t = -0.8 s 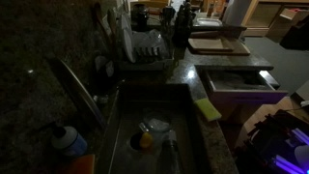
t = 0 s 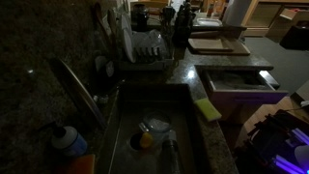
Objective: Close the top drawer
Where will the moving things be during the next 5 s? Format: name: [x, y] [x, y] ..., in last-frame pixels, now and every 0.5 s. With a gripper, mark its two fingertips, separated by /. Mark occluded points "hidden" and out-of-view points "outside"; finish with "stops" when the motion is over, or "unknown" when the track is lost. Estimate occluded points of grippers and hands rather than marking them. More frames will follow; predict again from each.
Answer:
wooden drawer: [241, 87] [241, 87] [241, 87] [241, 87] [241, 87] [241, 87] [241, 87] [241, 87] [241, 86] [238, 82] [236, 79]
robot gripper: outside outside outside outside outside [283, 93]/[281, 90] [269, 95]/[267, 92] [260, 100]/[258, 96] [255, 97]/[254, 94] [253, 93]/[252, 90] [251, 89]/[250, 86]

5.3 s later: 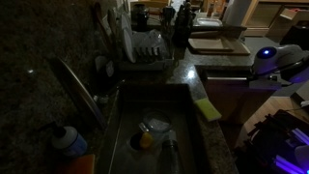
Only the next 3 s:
wooden drawer: [235, 77] [234, 76] [234, 75] [234, 75] [232, 73] [230, 71] [228, 68]
robot gripper: [249, 87]/[248, 84] [248, 86]/[247, 83] [247, 85]/[246, 82] [246, 84]/[245, 81] [244, 82]/[243, 80] [238, 80]/[237, 77] [232, 79]/[231, 76]

